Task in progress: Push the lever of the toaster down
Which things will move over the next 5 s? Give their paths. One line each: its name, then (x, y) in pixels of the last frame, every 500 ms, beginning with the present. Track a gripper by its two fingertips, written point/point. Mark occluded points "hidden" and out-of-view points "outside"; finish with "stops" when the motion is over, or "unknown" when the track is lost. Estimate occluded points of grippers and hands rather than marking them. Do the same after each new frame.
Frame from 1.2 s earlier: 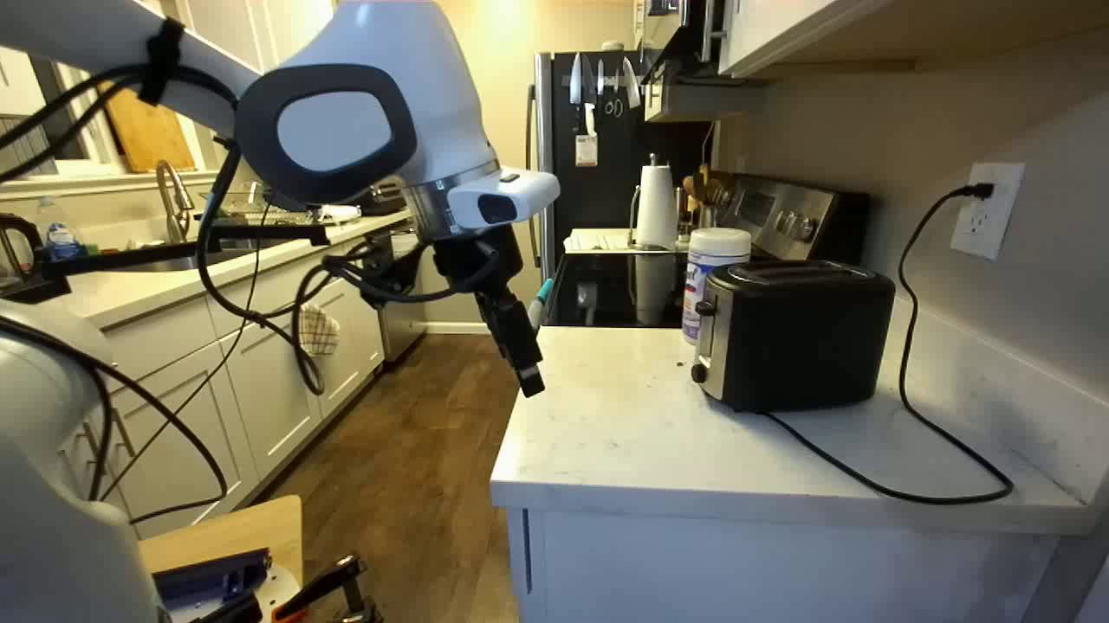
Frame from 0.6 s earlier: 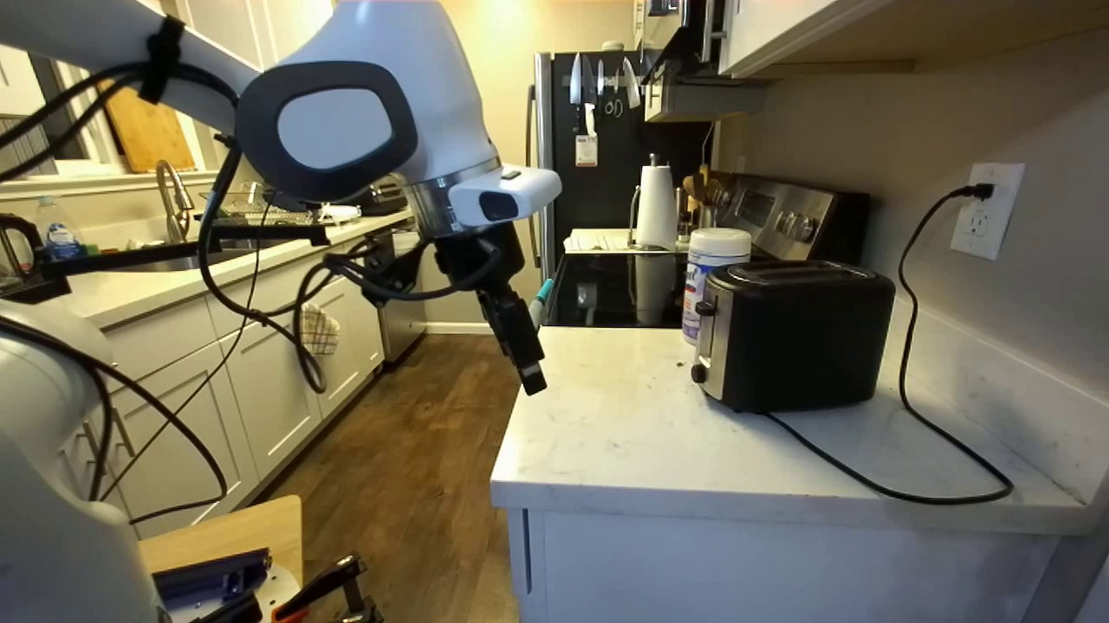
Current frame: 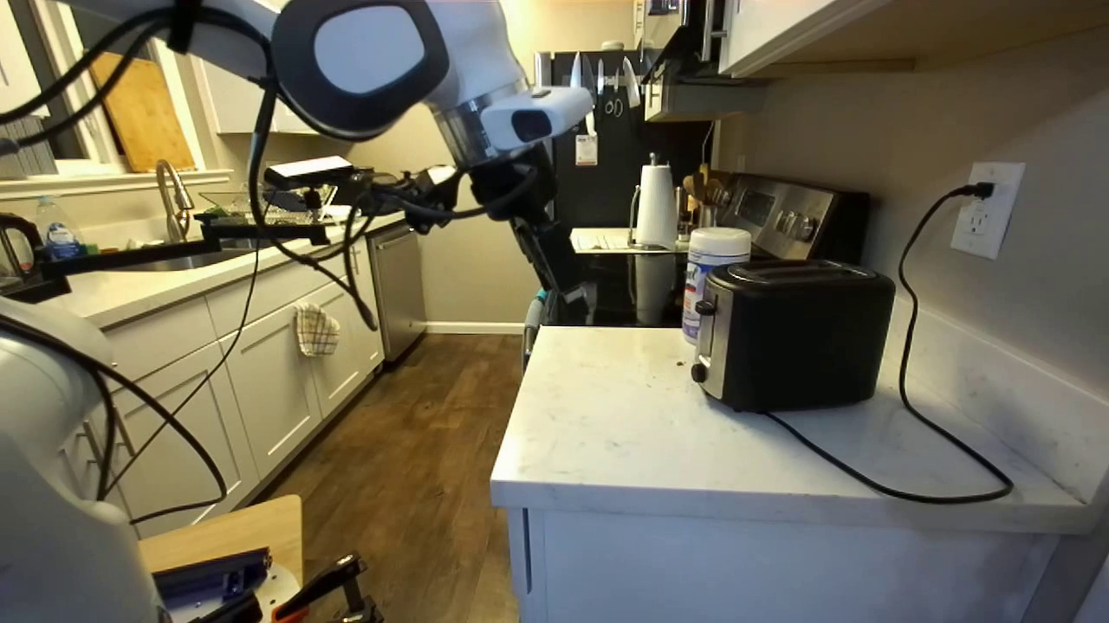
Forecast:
gripper: (579, 318)/(555, 291) (628, 276)/(601, 255) (664, 267)/(637, 246) (691, 275)/(665, 253) (702, 281)/(676, 259) (703, 280)/(677, 258) (703, 276)/(679, 255) (705, 281)/(692, 270) (709, 276)/(709, 276) (700, 273)/(699, 273) (700, 288)/(700, 288)

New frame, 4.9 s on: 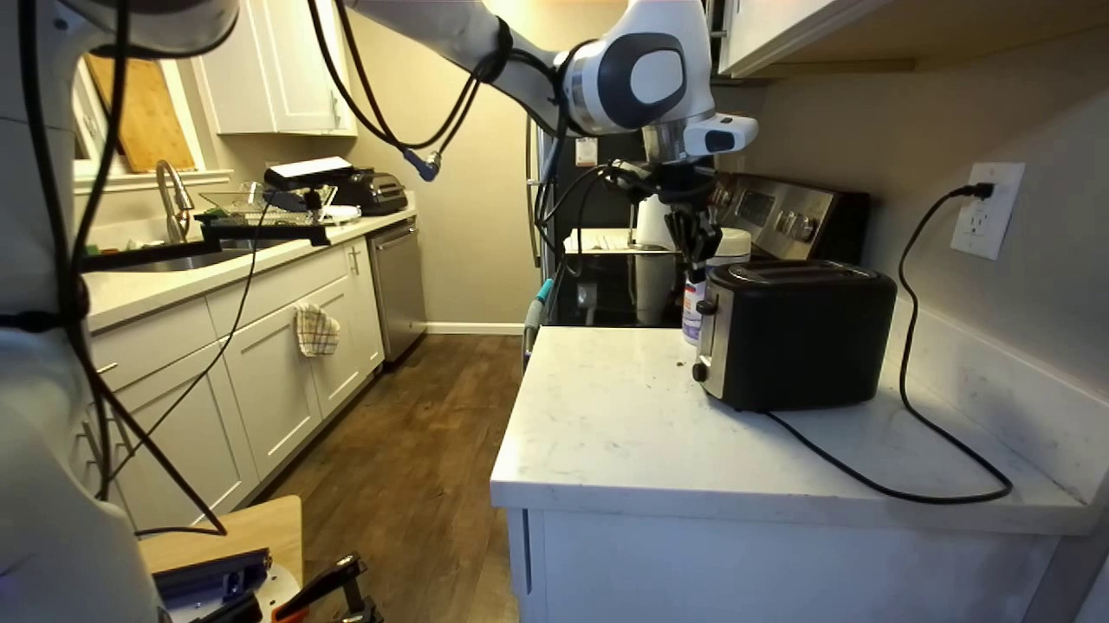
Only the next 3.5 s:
black toaster lever: (705, 308) (705, 308) (705, 313) (705, 318) (702, 339) (700, 353) stops
gripper: (699, 283)/(699, 283) (697, 299)/(697, 299) (698, 307)/(697, 307) (697, 315)/(697, 315) (694, 343)/(694, 343) (693, 351)/(693, 351) (702, 341)/(702, 341) (659, 313)/(659, 313)

